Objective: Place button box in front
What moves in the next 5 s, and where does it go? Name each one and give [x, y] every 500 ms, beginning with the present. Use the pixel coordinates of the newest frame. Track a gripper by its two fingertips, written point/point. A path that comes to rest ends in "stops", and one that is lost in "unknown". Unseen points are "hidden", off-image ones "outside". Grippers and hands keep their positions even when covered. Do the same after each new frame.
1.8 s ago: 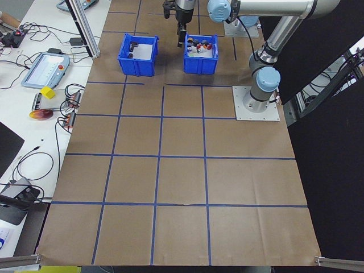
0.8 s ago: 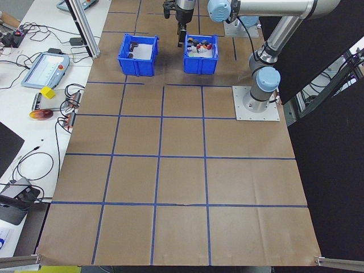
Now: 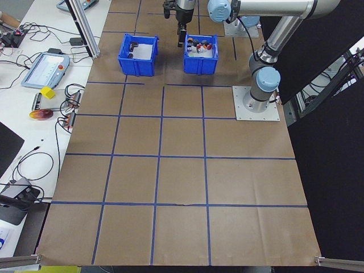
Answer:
blue bin of colored buttons: [201, 54] [201, 54] [201, 54] [201, 54] [201, 54] [201, 54] [200, 54] [194, 53] [188, 53] [161, 50] [146, 49]
blue bin with dark parts: [138, 55] [138, 55] [138, 55] [138, 55] [138, 54] [137, 51] [136, 44] [140, 26] [144, 7] [159, 3] hidden
right gripper: [180, 42]/[180, 47] [191, 48]/[195, 55] [196, 46]/[204, 53] [200, 44]/[212, 50] [204, 42]/[219, 47] [206, 45]/[214, 47] [207, 46]/[210, 48] [203, 46]/[206, 47] [199, 45]/[202, 46] [172, 43]/[176, 44] [157, 42]/[160, 43]
left gripper: outside [141, 11]/[155, 15] [143, 24]/[157, 28] [145, 39]/[160, 41] [146, 51]/[161, 52] [147, 44]/[156, 45] [148, 39]/[152, 40] outside outside outside outside

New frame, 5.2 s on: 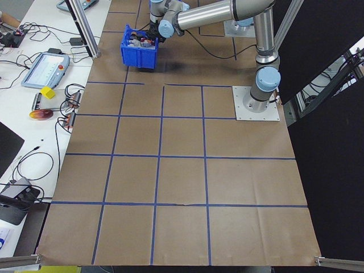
blue bin with dark parts: hidden hidden hidden [174, 3] [178, 7] [182, 11] [184, 17] [185, 24] [189, 33] [192, 40] [192, 42]
right gripper: [150, 41]/[154, 42] [150, 42]/[154, 43] [150, 42]/[155, 44] [150, 41]/[156, 44] [152, 36]/[160, 42] [154, 30]/[164, 41] [157, 34]/[163, 44] [159, 40]/[160, 48] [161, 42]/[161, 49] [162, 43]/[162, 49] [165, 44]/[164, 49]
left gripper: outside outside outside outside outside [192, 3]/[196, 5] [194, 8]/[198, 10] [197, 15]/[201, 16] [200, 23]/[204, 24] [203, 30]/[207, 31] [203, 32]/[208, 33]

